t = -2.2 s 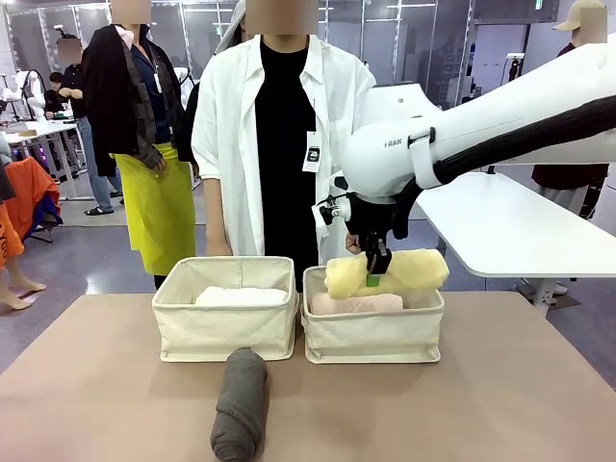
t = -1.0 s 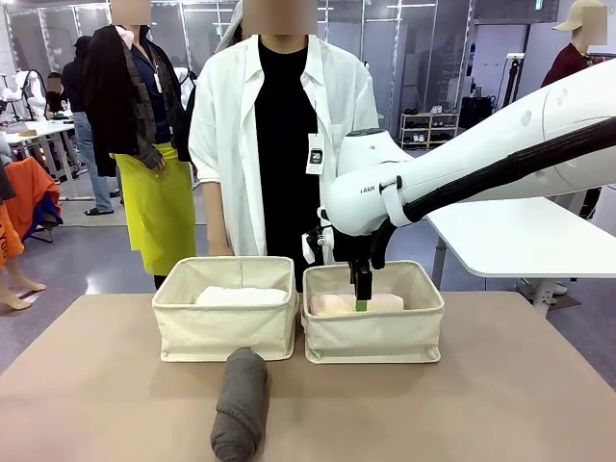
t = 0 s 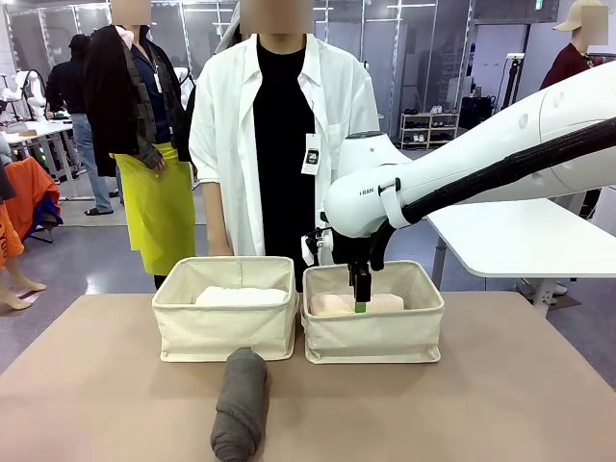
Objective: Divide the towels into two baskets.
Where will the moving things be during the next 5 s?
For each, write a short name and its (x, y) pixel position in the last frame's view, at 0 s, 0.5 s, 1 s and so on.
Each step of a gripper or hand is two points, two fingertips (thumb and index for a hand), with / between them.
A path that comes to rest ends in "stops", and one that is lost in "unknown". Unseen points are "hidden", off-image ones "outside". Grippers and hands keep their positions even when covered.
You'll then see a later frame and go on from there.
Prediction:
hand on the left: (232, 272)/(224, 285) (234, 272)/(226, 285) (234, 272)/(226, 285) (237, 272)/(230, 284) (249, 270)/(241, 283) (253, 256)/(242, 271) (251, 246)/(234, 267) (248, 244)/(231, 267) (242, 241)/(227, 265) (235, 240)/(222, 264) (233, 241)/(223, 267)
hand on the right: (338, 271)/(346, 285) (337, 274)/(345, 287) (338, 274)/(346, 287) (341, 274)/(348, 287) (354, 272)/(360, 286) (369, 271)/(375, 284) (379, 270)/(385, 284) (374, 270)/(380, 284) (362, 270)/(370, 283) (346, 267)/(354, 281) (342, 266)/(349, 280)
robot's left gripper: outside outside outside outside outside outside outside (33, 326)/(32, 342) (132, 332)/(112, 345) (208, 359)/(180, 365) (233, 367)/(199, 374)
robot's right gripper: (354, 285)/(358, 310) (368, 257)/(369, 280) (453, 287)/(449, 291) (538, 321)/(537, 296) (611, 346)/outside stops

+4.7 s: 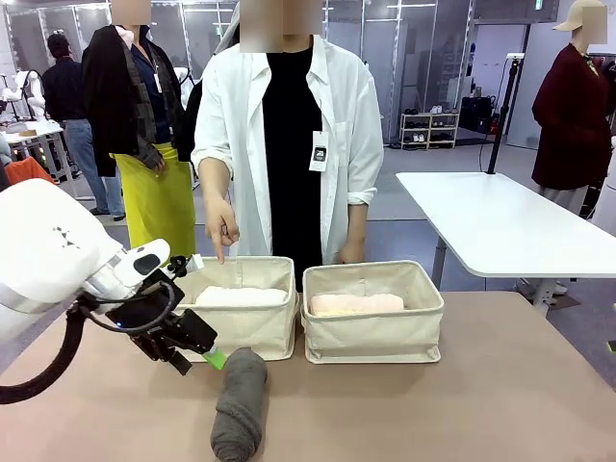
rolled dark gray towel: (240, 405) (240, 405) (240, 405) (244, 404) (245, 396) (231, 364) (191, 316) (179, 302) (186, 298) (211, 270) (223, 273)
robot's left gripper: (222, 364)/(191, 368) (244, 377)/(208, 387) (254, 402)/(216, 414) (259, 404)/(233, 412) (254, 401)/(244, 405) (241, 362)/(228, 367) (189, 319)/(180, 315) (168, 307)/(171, 294) (169, 309)/(172, 296) (194, 274)/(199, 263) (213, 268)/(218, 259)

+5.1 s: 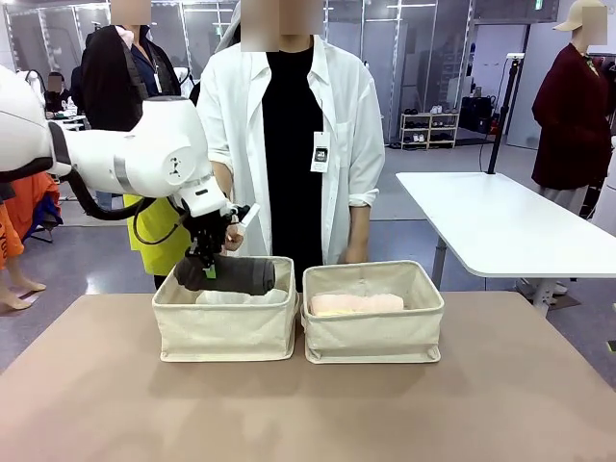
rolled dark gray towel: (224, 275) (221, 300) hidden hidden hidden hidden hidden hidden hidden hidden hidden
hand on the left: (237, 243)/(225, 263) (231, 255)/(223, 269) (234, 263)/(227, 276) (237, 271)/(228, 283) (237, 272)/(228, 284) (236, 272)/(228, 285) (236, 272)/(228, 285) (236, 272)/(228, 285) (237, 272)/(229, 285) stops
robot's left gripper: (213, 273)/(219, 263) (209, 290)/(224, 268) (204, 286)/(216, 262) (209, 289)/(223, 264) (209, 289)/(222, 264) (185, 266)/(197, 247) (118, 239)/(133, 237) (1, 290)/(17, 301) outside outside outside

